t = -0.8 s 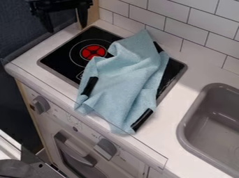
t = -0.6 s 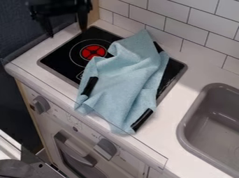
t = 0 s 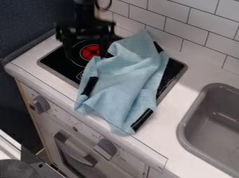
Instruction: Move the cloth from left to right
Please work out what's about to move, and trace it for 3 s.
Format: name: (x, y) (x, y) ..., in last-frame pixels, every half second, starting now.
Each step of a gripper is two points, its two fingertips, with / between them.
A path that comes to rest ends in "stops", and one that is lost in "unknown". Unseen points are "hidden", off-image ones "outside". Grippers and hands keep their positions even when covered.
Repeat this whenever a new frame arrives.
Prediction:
light blue cloth: (124, 83) (124, 83) (125, 83) (125, 81) (132, 80) (140, 80) (143, 81)
black robot gripper: (69, 59)/(103, 57) (77, 73)/(105, 72) (87, 76)/(103, 76) (92, 71)/(100, 71) (125, 74)/(132, 75) (160, 83)/(167, 86) (165, 98)/(172, 100)

